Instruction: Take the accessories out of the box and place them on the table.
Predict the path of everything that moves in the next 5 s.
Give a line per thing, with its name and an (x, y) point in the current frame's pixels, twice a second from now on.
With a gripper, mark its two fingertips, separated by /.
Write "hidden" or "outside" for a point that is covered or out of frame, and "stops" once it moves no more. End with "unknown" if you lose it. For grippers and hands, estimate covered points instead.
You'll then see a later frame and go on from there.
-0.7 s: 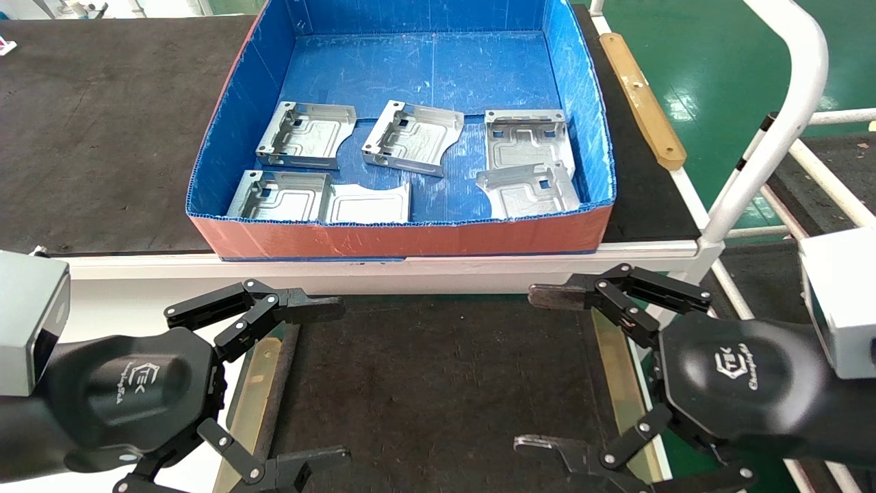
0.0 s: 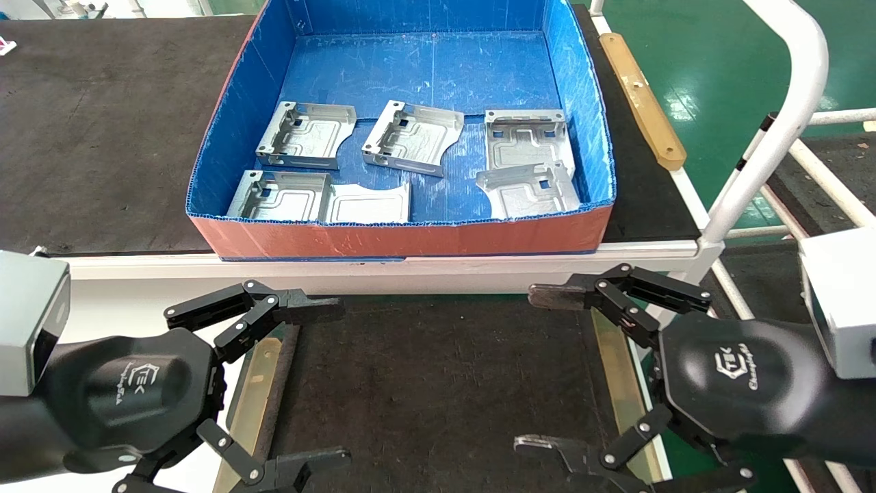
robot's left gripper: (338, 395)/(331, 292) (372, 254)/(345, 189) (380, 179)/(345, 132) (387, 158)/(350, 120) (397, 134)/(357, 100) (398, 128)/(358, 95) (389, 127)/(350, 94) (392, 132)/(353, 99) (393, 133)/(354, 100) (391, 129)/(359, 102) (386, 121)/(369, 107)
robot's right gripper: (558, 421)/(561, 309) (558, 421)/(561, 309) (558, 421)/(561, 309) (558, 421)/(561, 309) (558, 421)/(561, 309) (558, 421)/(561, 309) (558, 421)/(561, 309) (558, 421)/(561, 309) (558, 421)/(561, 309) (553, 413)/(556, 314) (542, 391)/(545, 329)

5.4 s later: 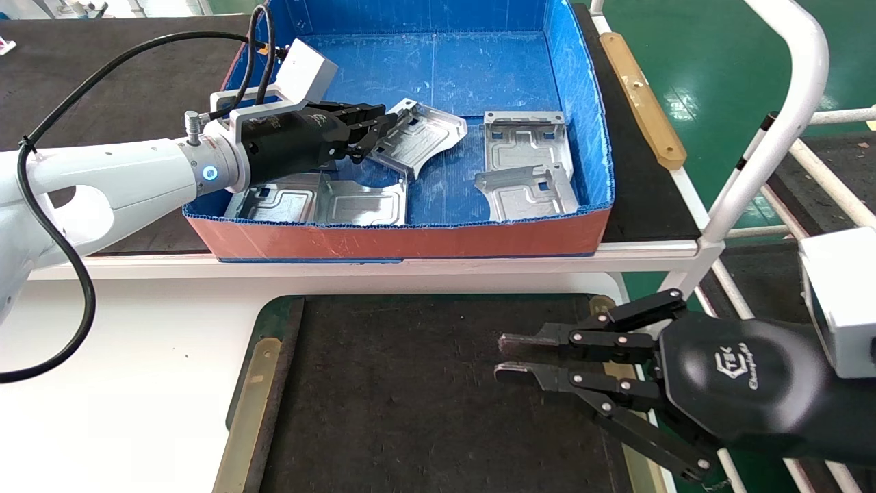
silver metal bracket: (416, 136) (456, 82) (426, 154) (364, 257) (397, 321) (455, 375) (513, 429) (528, 413) (543, 398) (552, 386) (548, 386)
robot's left gripper: (384, 110)/(377, 103) (408, 57)/(402, 50) (394, 88)/(389, 78) (336, 187)/(332, 175) (355, 344)/(353, 331) (434, 390)/(433, 379) (495, 376)/(495, 367) (498, 344)/(498, 337) (520, 343)/(520, 340) (532, 348)/(532, 345) (533, 347)/(533, 341)
robot's right gripper: (537, 371)/(539, 345) (536, 361)/(537, 355) (536, 361)/(537, 354) (537, 372)/(539, 344) (544, 397)/(548, 324) (555, 416)/(558, 312) stops

